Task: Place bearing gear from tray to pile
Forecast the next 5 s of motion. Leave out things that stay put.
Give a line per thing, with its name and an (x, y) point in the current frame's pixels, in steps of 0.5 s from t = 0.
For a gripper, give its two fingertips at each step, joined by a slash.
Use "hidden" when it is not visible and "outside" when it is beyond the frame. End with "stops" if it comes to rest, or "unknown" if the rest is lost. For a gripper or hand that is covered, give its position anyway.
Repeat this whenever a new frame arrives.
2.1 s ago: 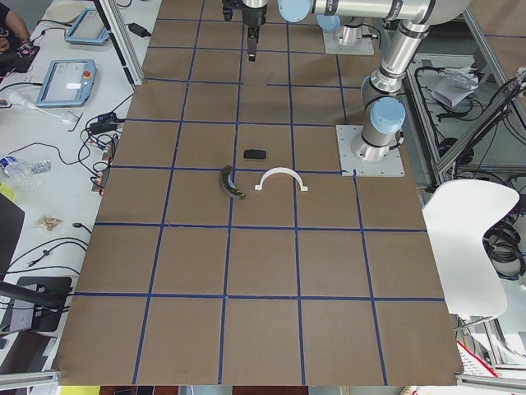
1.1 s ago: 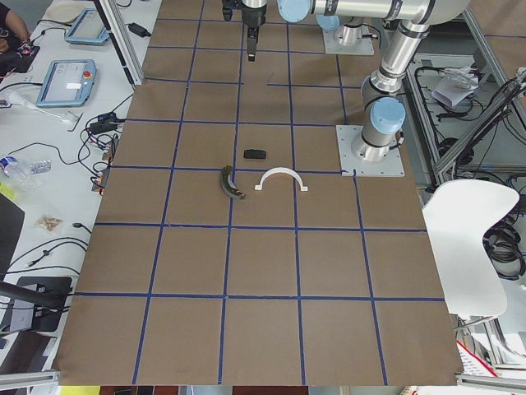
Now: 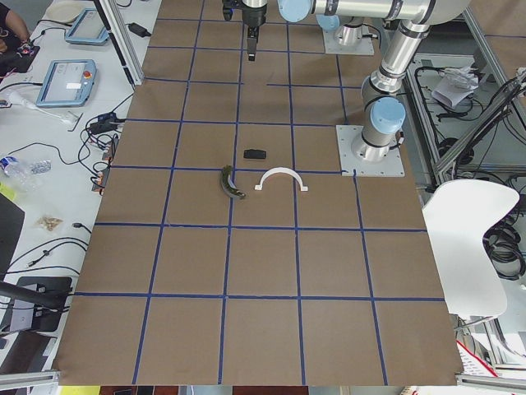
small black bearing gear: hidden hidden hidden hidden hidden (243, 49) (246, 74) (247, 80) (249, 85) stops
robot's left gripper: (252, 61)/(254, 44) (252, 61)/(254, 44) (252, 61)/(254, 44) (252, 62)/(254, 44) (252, 62)/(254, 45) (252, 62)/(254, 45) (252, 62)/(254, 45) (252, 62)/(254, 45) (245, 72)/(246, 55) (241, 79)/(242, 64) (242, 88)/(242, 73)
robot's right gripper: outside outside outside outside (240, 23)/(240, 20) (250, 55)/(251, 52) (252, 81)/(253, 78) (247, 79)/(250, 69) (238, 34)/(240, 23) outside outside

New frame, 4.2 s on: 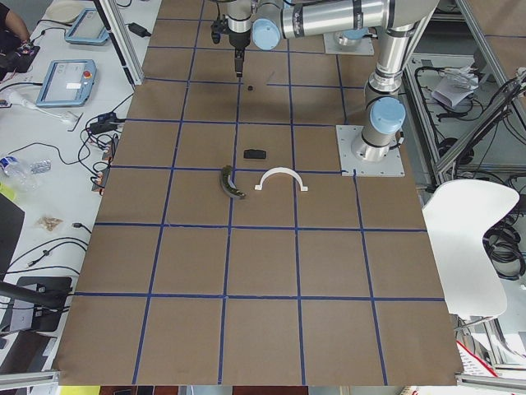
small black bearing gear: (250, 88) (250, 88) (250, 88) (250, 88) (250, 88) (250, 88) (249, 88) (249, 88) (244, 93) (237, 102) (235, 121)
robot's left gripper: (240, 77)/(242, 61) (242, 84)/(242, 69) (245, 90)/(246, 76) (250, 93)/(250, 80) (249, 94)/(249, 83) (250, 94)/(250, 85) (251, 94)/(251, 85) (251, 92)/(251, 87) (247, 90)/(247, 86) (240, 100)/(241, 95) (236, 127)/(238, 121)
robot's right gripper: (238, 12)/(239, 1) outside outside outside outside outside outside outside outside outside (244, 14)/(244, 11)

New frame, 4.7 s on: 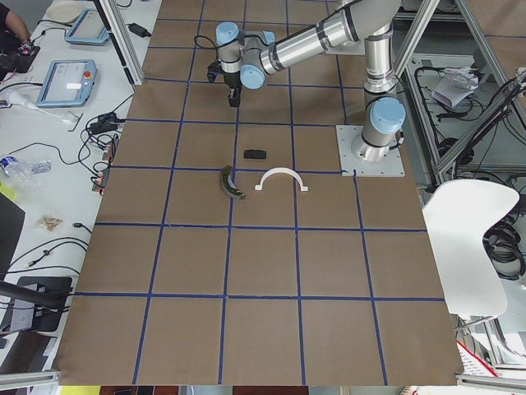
small black bearing gear: (234, 105) (236, 129) (238, 153) (241, 165) (246, 167) stops
small black bearing gear: hidden hidden (254, 71) hidden hidden hidden hidden (256, 91) stops
robot's left gripper: (238, 107)/(239, 102) (237, 137)/(239, 131) (241, 159)/(242, 154) (246, 167)/(247, 161) (244, 169)/(246, 152) (239, 147)/(242, 131) (238, 112)/(239, 97) (248, 91)/(249, 78) (255, 95)/(257, 82) (257, 97)/(258, 85) (256, 95)/(257, 90)
robot's right gripper: outside (245, 23)/(246, 20) (253, 56)/(253, 52) (257, 82)/(257, 78) (259, 88)/(260, 82) (254, 63)/(254, 50) (248, 6)/outside outside outside outside outside

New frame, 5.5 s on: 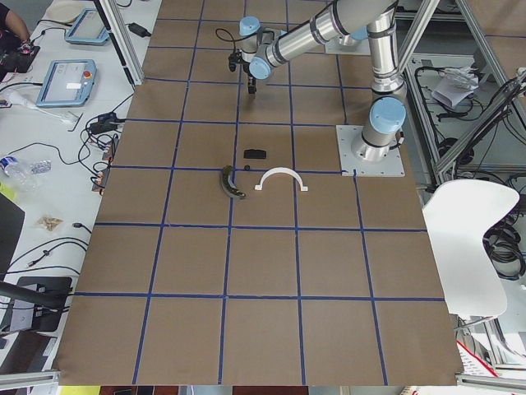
small black bearing gear: (253, 90) (244, 117) (236, 144) (238, 160) (249, 167) (256, 167) stops
robot's left gripper: (254, 94)/(254, 89) (241, 113)/(242, 108) (237, 144)/(238, 139) (248, 168)/(249, 162) (255, 169)/(257, 163) (255, 172)/(257, 157) (247, 150)/(250, 132) (246, 89)/(249, 73) (250, 60)/(254, 44) stops

